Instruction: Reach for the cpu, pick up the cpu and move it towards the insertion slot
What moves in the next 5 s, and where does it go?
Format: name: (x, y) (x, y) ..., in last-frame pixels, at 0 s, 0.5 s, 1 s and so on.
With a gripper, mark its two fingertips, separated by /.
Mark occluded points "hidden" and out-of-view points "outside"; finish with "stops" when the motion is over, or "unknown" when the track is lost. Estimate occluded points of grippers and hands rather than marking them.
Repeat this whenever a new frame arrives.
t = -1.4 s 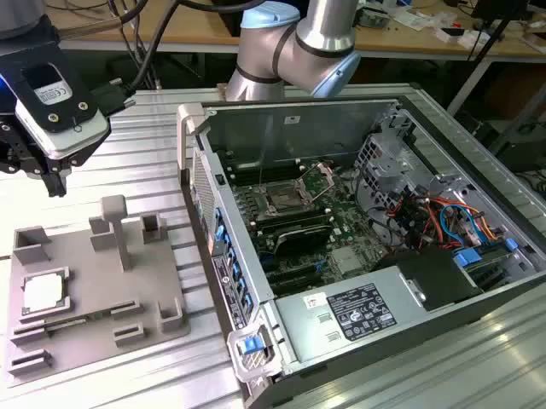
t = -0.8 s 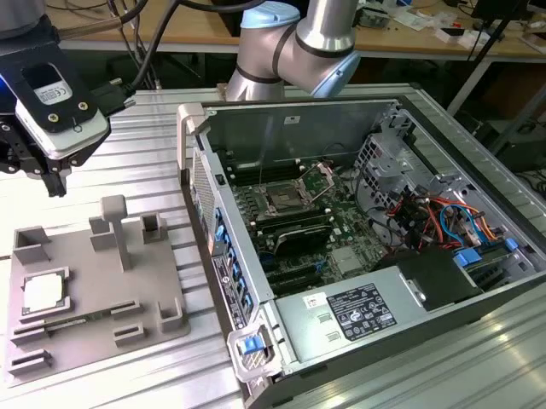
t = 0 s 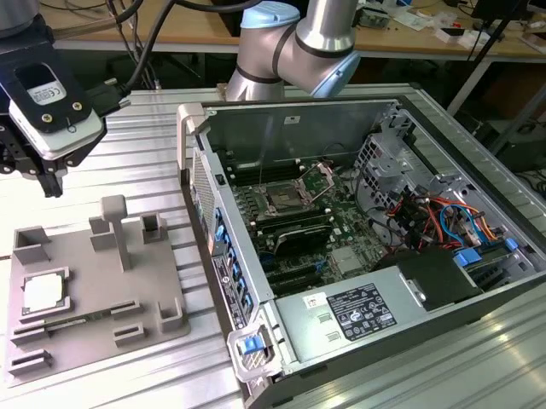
gripper: (59, 196)/(59, 196) (58, 196)/(57, 196) (56, 197)/(56, 197) (55, 197)/(55, 197) (54, 197)/(53, 197) (52, 197)/(52, 197) (51, 197)/(51, 197) (50, 197)/(50, 198) (48, 198)/(48, 198) (46, 198)/(45, 198) (44, 199)/(43, 199)

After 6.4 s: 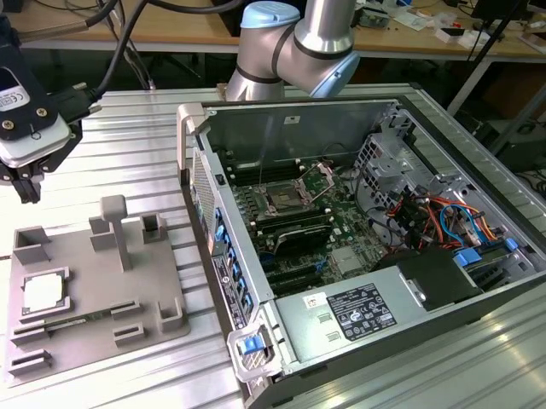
gripper: (38, 202)/(37, 202) (37, 203)/(37, 203) (36, 203)/(35, 203) (32, 204)/(31, 204) (27, 205)/(27, 205) (10, 210)/(9, 210) outside (4, 212)/outside (14, 209)/outside (27, 204)/outside (30, 205)/outside

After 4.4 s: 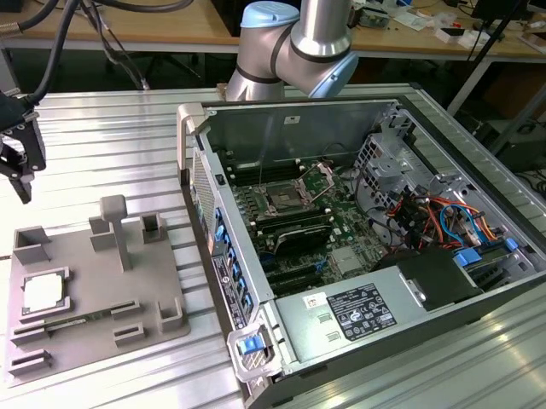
gripper: (25, 205)/outside (30, 205)/outside (30, 205)/outside (31, 205)/outside (31, 207)/outside (32, 208)/outside (33, 209)/outside (33, 210)/outside (34, 211)/outside (34, 212)/outside (37, 216)/outside

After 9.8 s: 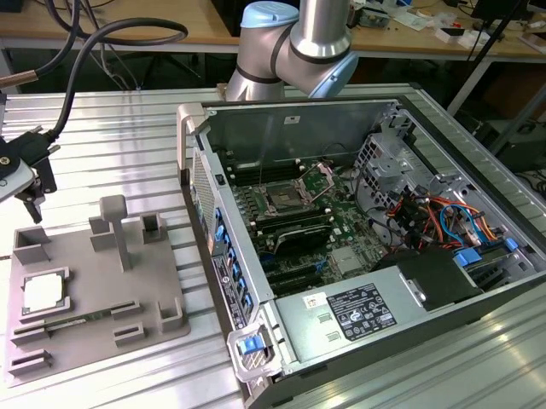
gripper: (39, 222)/outside (40, 223)/outside (40, 223)/outside (40, 225)/outside (41, 225)/outside (41, 226)/outside (41, 226)/outside (42, 227)/outside (42, 227)/outside (43, 228)/outside (46, 232)/outside

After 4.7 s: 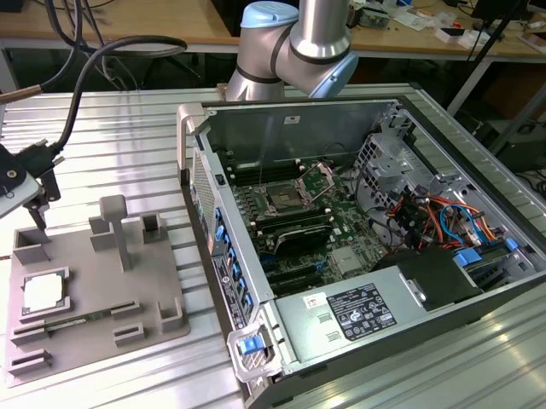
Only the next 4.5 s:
gripper: (43, 229)/outside (46, 234)/outside (48, 236)/outside (48, 237)/outside (48, 238)/outside (49, 239)/outside (49, 240)/outside (50, 241)/outside (52, 247)/outside (55, 256)/outside

